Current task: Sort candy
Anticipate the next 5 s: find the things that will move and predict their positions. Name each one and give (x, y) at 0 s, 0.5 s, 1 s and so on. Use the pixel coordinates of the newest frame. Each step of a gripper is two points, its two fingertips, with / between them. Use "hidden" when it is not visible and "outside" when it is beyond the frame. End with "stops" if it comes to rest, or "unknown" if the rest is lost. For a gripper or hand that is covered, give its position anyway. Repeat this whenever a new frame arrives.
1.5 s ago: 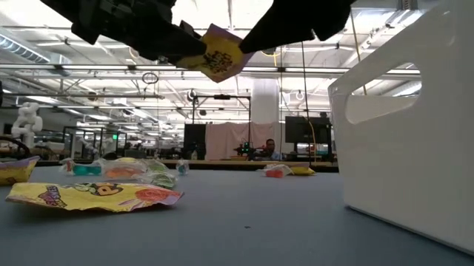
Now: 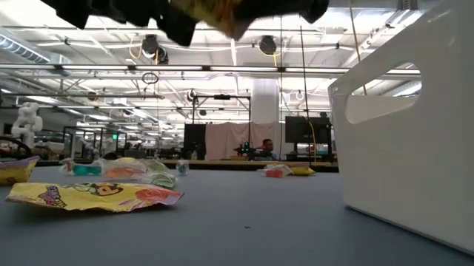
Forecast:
robot's left gripper: (212, 7)/outside outside outside stops
robot's right gripper: (237, 23)/(237, 23) outside outside outside outside outside outside outside outside outside outside

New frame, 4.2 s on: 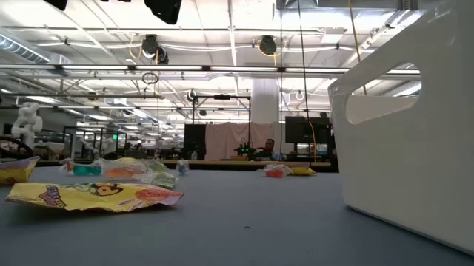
yellow candy packet: (95, 197) (95, 197) (95, 197) (95, 197) (95, 197) (95, 197) (95, 197) (95, 196) (98, 195) (121, 192) (149, 185)
robot's left gripper: outside outside outside outside outside outside (48, 13)/outside (65, 148)/outside (57, 190)/outside (62, 200)/(59, 201) (104, 156)/(103, 156)
robot's right gripper: outside outside outside outside outside outside outside outside outside outside outside/(230, 3)

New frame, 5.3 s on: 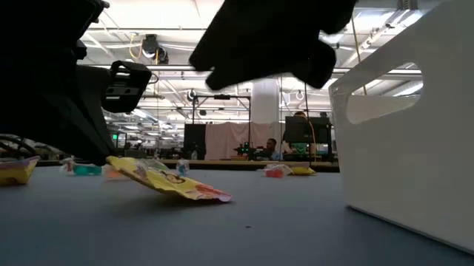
yellow candy packet: (166, 180) (186, 171) (187, 159) (176, 145) (167, 128) (172, 71) (184, 2) (182, 1) (182, 1) hidden hidden
robot's left gripper: (109, 154)/(108, 155) (143, 135)/(142, 136) (152, 133)/(151, 133) (159, 132)/(148, 131) (166, 101)/(124, 98) (154, 62)/(153, 62) outside outside outside outside outside
robot's right gripper: (199, 80)/(211, 94) (179, 124)/(201, 130) (181, 162)/(197, 158) (188, 158)/(190, 158) (167, 115)/(168, 116) (177, 69)/(184, 76) outside outside/(216, 11) (209, 3)/(210, 4) outside outside

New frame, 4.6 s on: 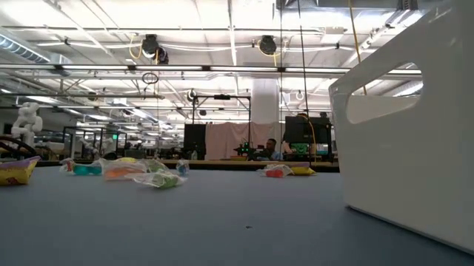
robot's left gripper: outside outside outside outside outside outside outside (182, 10)/outside (159, 36)/(135, 2) (104, 75)/(65, 46) (26, 81)/outside

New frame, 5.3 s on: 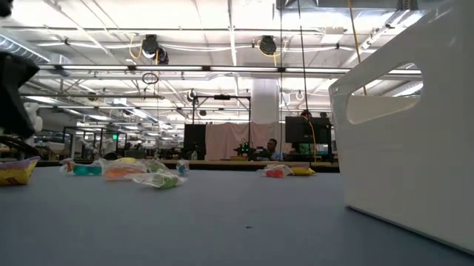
yellow candy packet: (13, 171) (11, 171) (10, 150) hidden hidden hidden hidden hidden hidden hidden hidden
robot's left gripper: (30, 132)/outside (25, 172)/outside (6, 167)/(4, 168) outside outside outside outside outside outside outside outside

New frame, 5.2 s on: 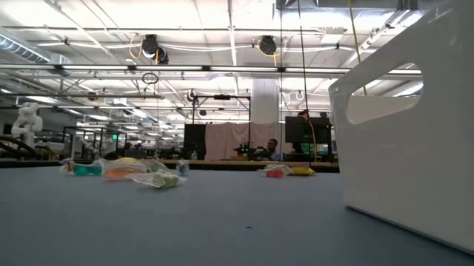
robot's left gripper: outside outside outside outside outside outside outside outside outside outside (177, 20)/(158, 6)
robot's right gripper: outside outside outside outside outside outside outside outside outside outside (448, 69)/(428, 78)

